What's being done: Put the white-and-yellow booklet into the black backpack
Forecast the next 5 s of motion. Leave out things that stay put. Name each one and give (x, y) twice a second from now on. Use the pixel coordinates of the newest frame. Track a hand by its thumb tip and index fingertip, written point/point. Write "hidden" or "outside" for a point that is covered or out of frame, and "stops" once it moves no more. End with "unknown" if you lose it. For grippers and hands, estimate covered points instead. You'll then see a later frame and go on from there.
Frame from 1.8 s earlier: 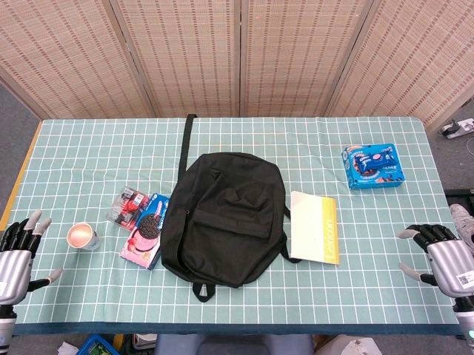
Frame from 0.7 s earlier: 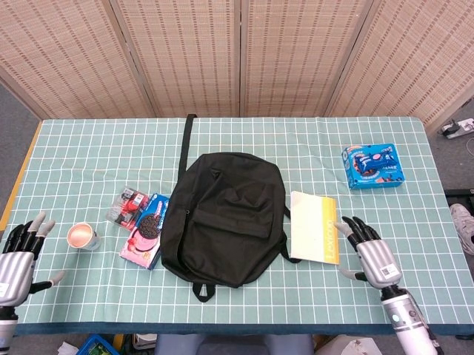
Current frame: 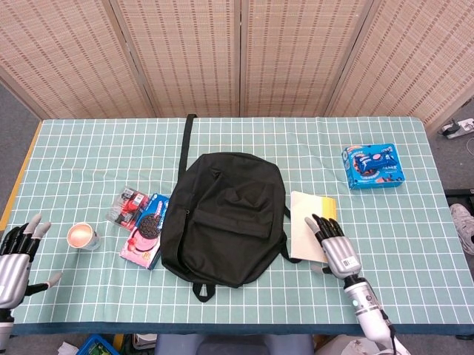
white-and-yellow booklet: (314, 228) (314, 228) (318, 214) (319, 205) (326, 193) (332, 185) (347, 176) (355, 175) (358, 176) (365, 176) (370, 177)
left robot hand: (61, 274)/(50, 223) (61, 274)/(50, 223) (61, 274)/(52, 223) (63, 271)/(53, 220) (70, 263)/(66, 213) (81, 255)/(84, 207) (122, 269)/(144, 226) (170, 276)/(196, 247) (191, 278)/(217, 247) (201, 282)/(227, 252) (211, 284)/(237, 254)
right robot hand: (311, 267)/(305, 218) (310, 264)/(307, 214) (321, 245)/(317, 220) (328, 231)/(327, 218) (338, 217)/(337, 204) (347, 203)/(347, 192) (366, 198)/(366, 186) (374, 197)/(375, 186) (378, 197)/(378, 186) (385, 199)/(385, 188) (390, 200)/(391, 189)

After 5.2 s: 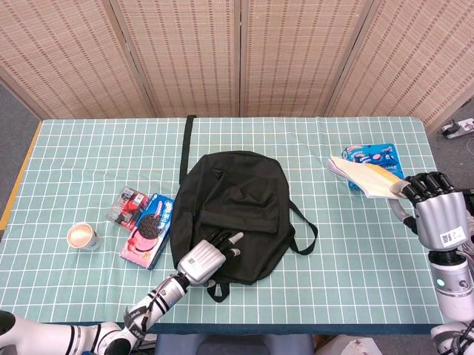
white-and-yellow booklet: (370, 177) (368, 177) (353, 192) (324, 229) (289, 258) (261, 264) (251, 255) (255, 249) (251, 244) (252, 235) (244, 226)
black backpack: (232, 217) (231, 217) (230, 219) (229, 221) (229, 221) (229, 220) (229, 220) (229, 220) (229, 215) (228, 211) (226, 205)
left robot hand: (216, 283)/(240, 251) (217, 270)/(236, 245) (220, 250)/(235, 227) (228, 218)/(240, 192) (233, 196)/(242, 171) (235, 193)/(244, 167) (234, 197)/(244, 171) (233, 200)/(244, 175) (231, 201)/(242, 177) (228, 200)/(239, 177) (226, 202)/(238, 179)
right robot hand: (390, 200)/(391, 189) (388, 201)/(389, 189) (377, 216)/(376, 204) (359, 254)/(354, 240) (325, 276)/(318, 264) (286, 276)/(277, 269) (262, 274)/(254, 267) (256, 272)/(248, 267) (252, 269)/(245, 264) (255, 257)/(249, 249) (242, 253)/(236, 246)

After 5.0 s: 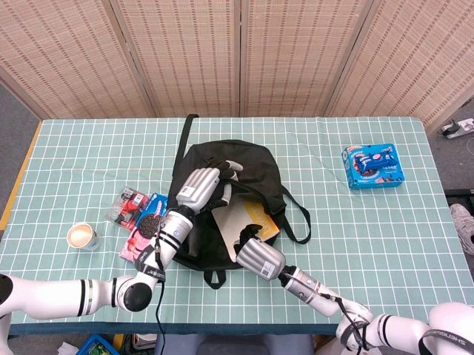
white-and-yellow booklet: (244, 226) (238, 225) (241, 228) (239, 220) (232, 207) (229, 203) (233, 197) (230, 203) (230, 206) stops
left robot hand: (226, 203)/(238, 179) (223, 203)/(235, 180) (216, 203)/(228, 178) (212, 201)/(224, 178) (208, 199)/(219, 175) (203, 195)/(214, 172) (199, 195)/(209, 171) (195, 195)/(206, 173) (190, 198)/(201, 175) (188, 191)/(199, 169) (204, 185)/(202, 155)
right robot hand: (241, 253)/(236, 246) (230, 253)/(224, 246) (228, 244)/(222, 229) (230, 230)/(223, 213) (232, 228)/(230, 214) (229, 223)/(229, 207) (228, 218)/(227, 201) (218, 234)/(202, 215) (216, 240)/(200, 225) (242, 236)/(225, 220) (290, 224)/(270, 195)

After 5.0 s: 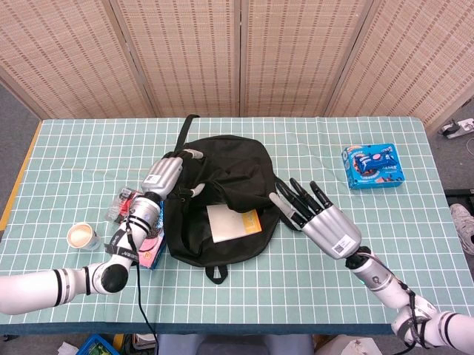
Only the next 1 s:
left robot hand: (204, 185)/(202, 155) (175, 195)/(166, 146) (103, 217)/(96, 172)
right robot hand: (290, 224)/(270, 195) (340, 209)/(315, 175) (358, 224)/(344, 192)

